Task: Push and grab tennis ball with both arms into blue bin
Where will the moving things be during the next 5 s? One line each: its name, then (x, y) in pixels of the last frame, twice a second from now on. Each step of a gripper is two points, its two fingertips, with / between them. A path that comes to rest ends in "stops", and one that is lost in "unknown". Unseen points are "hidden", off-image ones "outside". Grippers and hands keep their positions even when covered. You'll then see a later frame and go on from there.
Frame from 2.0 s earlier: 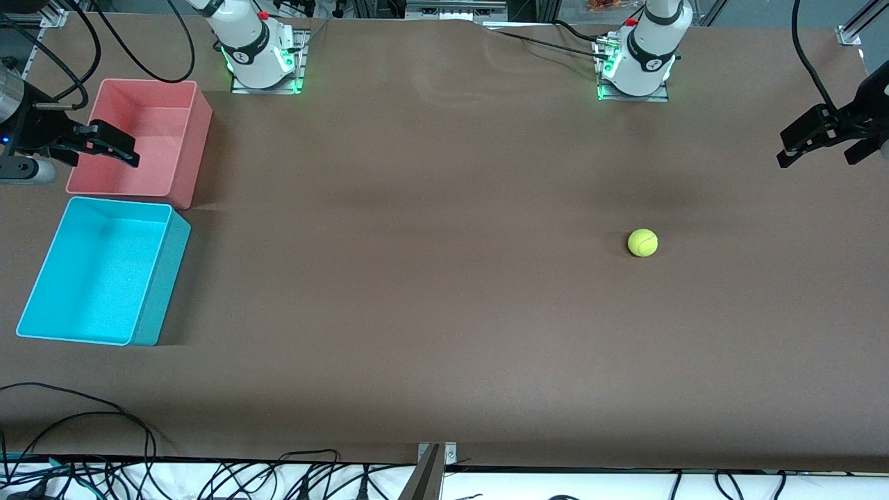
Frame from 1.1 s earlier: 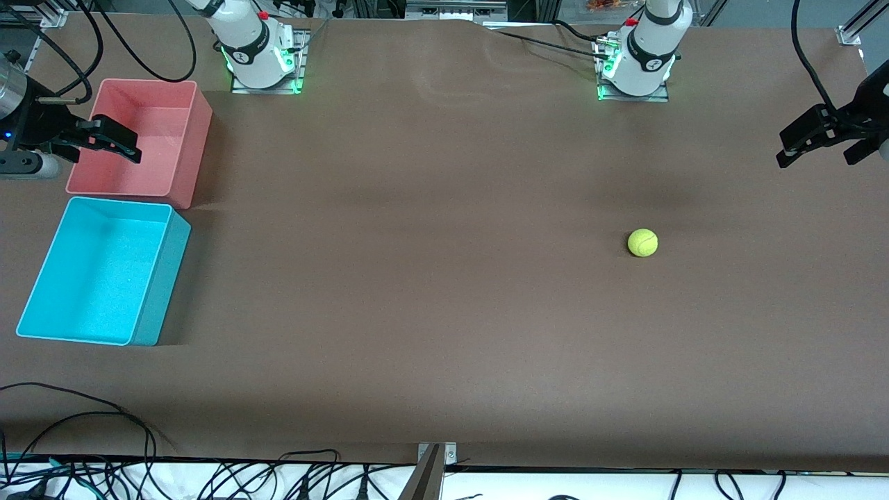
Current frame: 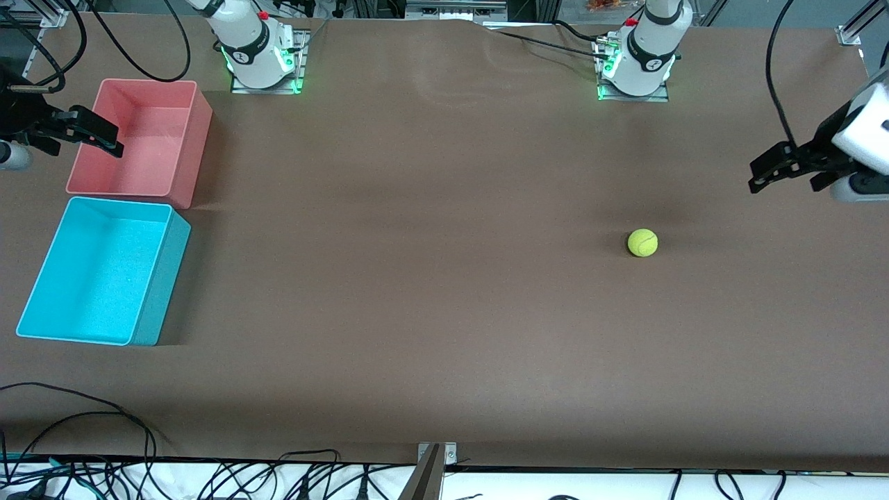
robot's left gripper: (753, 186)/(810, 185) (724, 208)/(774, 206) (709, 212)/(757, 210) (737, 186)/(790, 184) (765, 145)/(823, 143) (767, 145)/(825, 143) (766, 145)/(825, 143) (745, 167)/(798, 166) (709, 198)/(756, 197) (683, 212)/(725, 211) (677, 218)/(705, 221)

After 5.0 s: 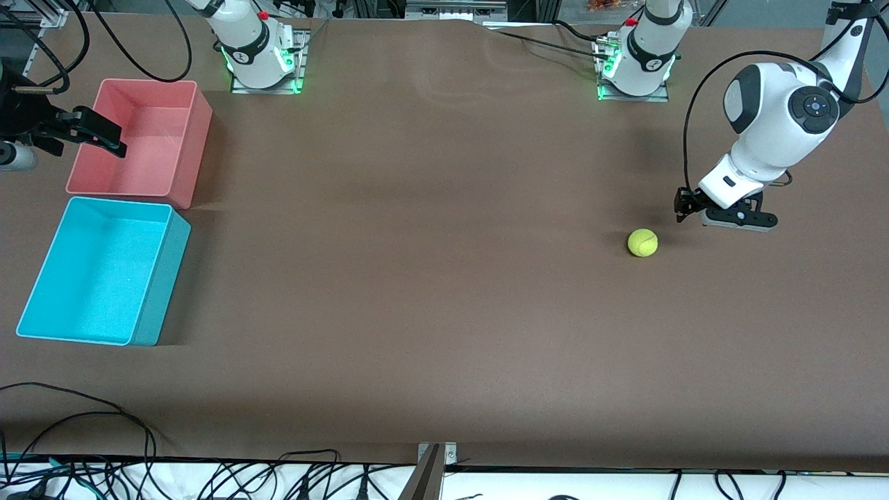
yellow tennis ball: (642, 243) (642, 243) (642, 243) (642, 243) (642, 243) (641, 243) (611, 245) (505, 251) (410, 251) (328, 247) (264, 239)
robot's left gripper: (678, 218)/(704, 221) (690, 220)/(690, 220) (683, 232)/(683, 232) (674, 238)/(674, 239) (681, 240)/(682, 241) (682, 240)/(682, 241) (630, 248)/(630, 249) (616, 254)/(616, 254) stops
robot's right gripper: (64, 151)/(121, 152) (64, 151)/(121, 152) (63, 151)/(120, 152) (63, 151)/(120, 152) (62, 151)/(120, 152) (62, 151)/(120, 152) (62, 151)/(120, 152) (62, 151)/(119, 152) (76, 157)/(132, 158) (143, 179)/(194, 174) (191, 209)/(235, 205)

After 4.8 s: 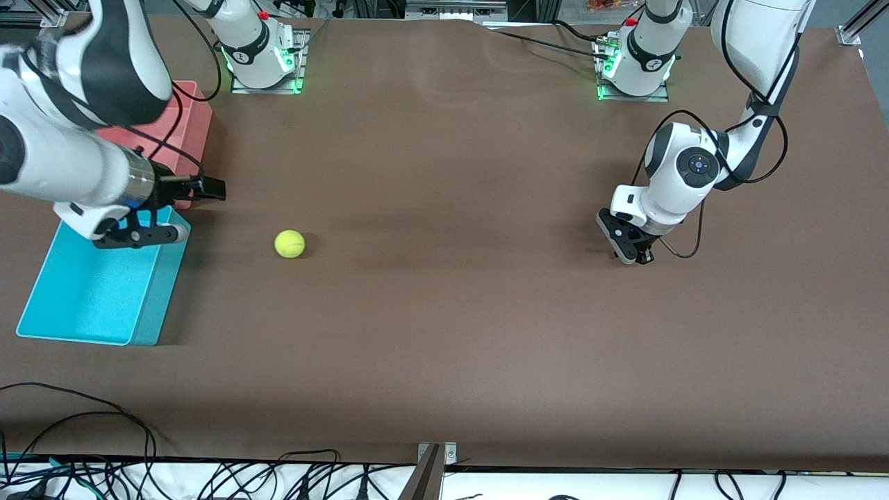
yellow tennis ball: (289, 244) (235, 233) (210, 224) (211, 226) (214, 232) (215, 235) (214, 235) (191, 235) (146, 225) (124, 226) (140, 239)
robot's left gripper: (619, 254)/(619, 254) (634, 253)/(634, 254) (677, 237)/(678, 237) (730, 195)/(730, 195) (792, 154)/(792, 154) (805, 106)/(806, 106) (801, 103)/(802, 103) (789, 98)/(828, 104) (782, 96)/(844, 98) stops
robot's right gripper: (174, 199)/(221, 195) (197, 213)/(239, 210) (202, 211)/(242, 206) (191, 205)/(231, 200) (193, 218)/(232, 212) (199, 227)/(234, 222) (203, 230)/(229, 227) (175, 230)/(204, 227) (123, 219)/(152, 213) (113, 226)/(139, 218) (130, 236)/(154, 228)

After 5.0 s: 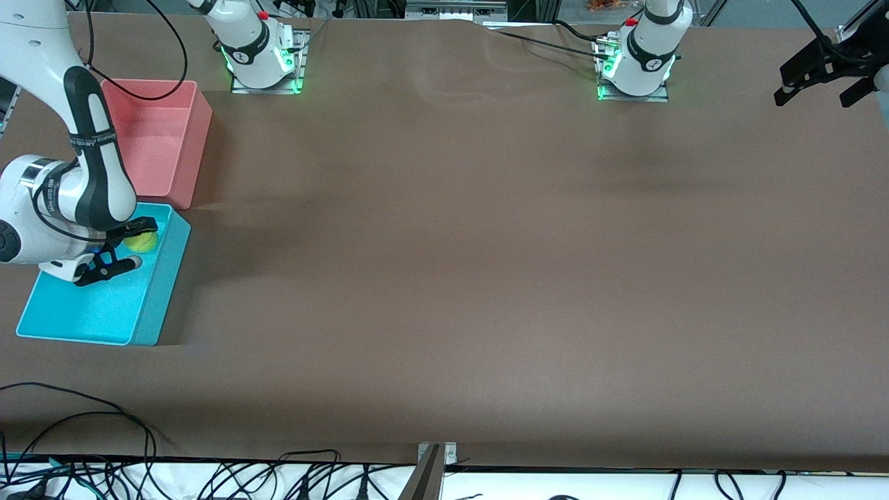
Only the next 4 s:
robot's left gripper: (779, 100)/(840, 101) (779, 108)/(839, 109) (780, 112)/(841, 113) (782, 114)/(843, 114) (779, 117)/(839, 118) (783, 118)/(843, 118) stops
robot's right gripper: (130, 236)/(154, 228) (119, 240)/(154, 228) (85, 222)/(128, 213) (87, 209)/(140, 206) (68, 185)/(123, 184) (68, 147)/(120, 148) (73, 148)/(127, 148) (69, 153)/(124, 153) (67, 154)/(122, 155)

